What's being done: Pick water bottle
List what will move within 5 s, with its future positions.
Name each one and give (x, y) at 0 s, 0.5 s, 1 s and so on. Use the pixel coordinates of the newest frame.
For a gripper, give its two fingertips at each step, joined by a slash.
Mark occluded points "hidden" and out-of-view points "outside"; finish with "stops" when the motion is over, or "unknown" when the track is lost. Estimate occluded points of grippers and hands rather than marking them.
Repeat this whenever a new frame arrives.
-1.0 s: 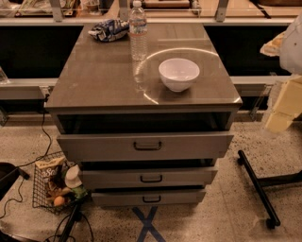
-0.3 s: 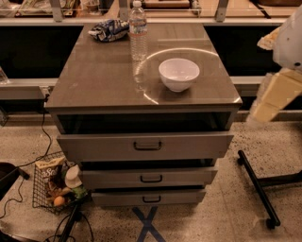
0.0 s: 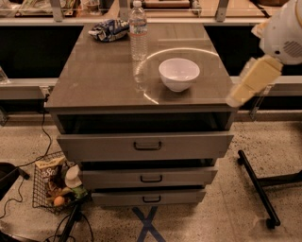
robot gripper with yellow fingers: (230, 103)/(231, 94) (216, 89)/(219, 81) (207, 78)/(210, 70) (206, 71)/(209, 65) (199, 65)/(202, 59) (176, 47)/(180, 41) (160, 38)/(165, 32) (149, 35)/(154, 29) (138, 32)/(143, 26) (127, 32)/(132, 26) (118, 33)/(124, 26)

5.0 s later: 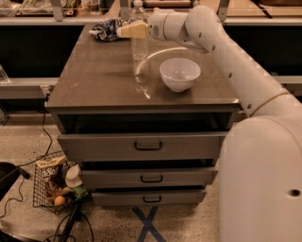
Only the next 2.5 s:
clear plastic water bottle: (138, 33) (138, 33) (136, 32) (134, 31) (132, 29) (130, 27)
robot gripper with yellow fingers: (118, 33)/(124, 26) (116, 34)/(120, 29) (117, 31)/(120, 28) (117, 29)/(120, 26) (116, 27)/(118, 24) (114, 25)/(116, 22)

